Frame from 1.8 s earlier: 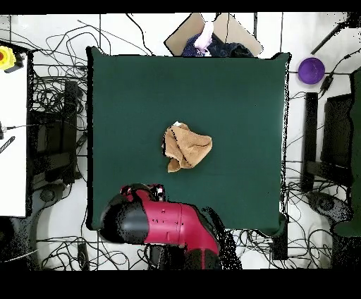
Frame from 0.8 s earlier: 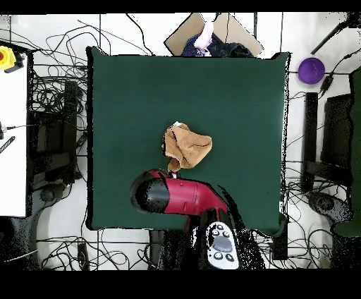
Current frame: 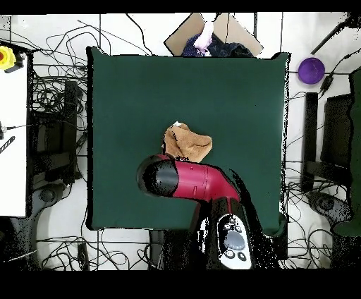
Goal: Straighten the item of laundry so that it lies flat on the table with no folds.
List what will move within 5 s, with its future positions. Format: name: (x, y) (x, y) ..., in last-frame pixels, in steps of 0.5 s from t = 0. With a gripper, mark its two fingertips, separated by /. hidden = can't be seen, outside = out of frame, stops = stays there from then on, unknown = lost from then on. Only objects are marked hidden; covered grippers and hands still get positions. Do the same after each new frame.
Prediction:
gripper: (164, 161)/(175, 161) (166, 149)/(178, 149) (168, 141)/(179, 141) (168, 143)/(179, 143) stops

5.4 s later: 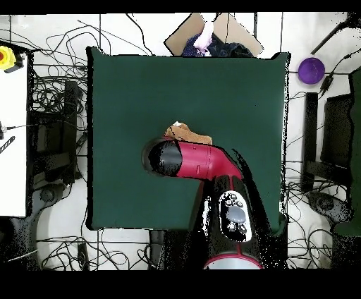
gripper: (168, 145)/(179, 145) (167, 148)/(178, 147) (167, 150)/(177, 150) (167, 151)/(177, 151) (170, 151)/(180, 151) (174, 150)/(184, 150) (174, 147)/(184, 147) (168, 147)/(179, 146) stops

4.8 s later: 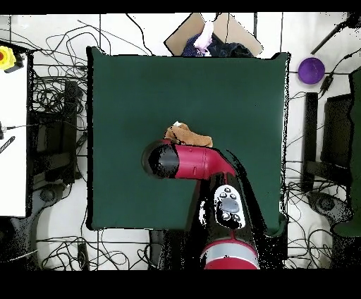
gripper: (167, 147)/(178, 146) (165, 145)/(175, 144) (155, 146)/(166, 144) (159, 141)/(169, 139) (158, 146)/(169, 145) (164, 142)/(175, 141) (166, 142)/(176, 141) (165, 146)/(175, 145) stops

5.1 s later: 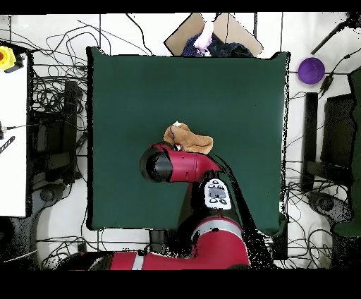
tan towel: (186, 147) (186, 147) (186, 147) (186, 147) (186, 147) (185, 149) (185, 149) (184, 149) (185, 153) (192, 161) (202, 167)
gripper: (164, 147)/(174, 146) (164, 147)/(173, 146) (169, 146)/(169, 146) (169, 146)/(169, 146) (169, 146)/(169, 146) (170, 148)/(170, 148) (172, 150)/(172, 150) (173, 146)/(173, 146) (181, 149)/(181, 149) (198, 161)/(198, 161) (205, 167)/(205, 167)

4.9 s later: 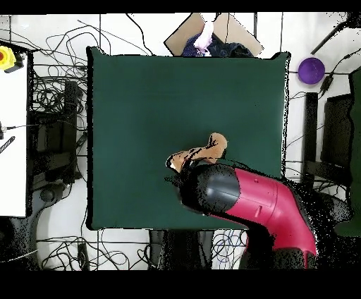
tan towel: (200, 167) (209, 166) (214, 164) (208, 157) (201, 148) (196, 139) (195, 128) (196, 116) (198, 110) (196, 113) (193, 121)
gripper: (204, 167)/(204, 167) (216, 164)/(216, 164) (221, 160)/(221, 160) (214, 150)/(214, 150) (199, 139)/(199, 139) (193, 129)/(193, 129) (195, 117)/(195, 117) (198, 105)/(198, 105) (201, 97)/(201, 97) (199, 103)/(199, 103) (192, 119)/(192, 119)

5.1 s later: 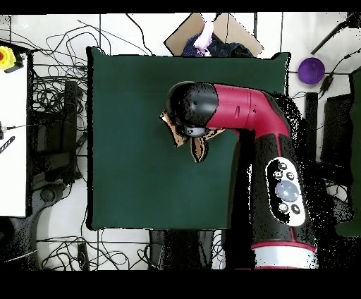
tan towel: (193, 123) (193, 124) (193, 127) (193, 129) (192, 127) (192, 122) (192, 117) stops
gripper: (191, 119)/(191, 119) (192, 121)/(192, 121) (193, 131)/(193, 131) (194, 135)/(194, 135) (192, 135)/(192, 135) (191, 129)/(191, 129) (191, 127)/(191, 127) (190, 129)/(190, 129) (187, 131)/(187, 131) (187, 135)/(187, 135) (187, 142)/(187, 142)

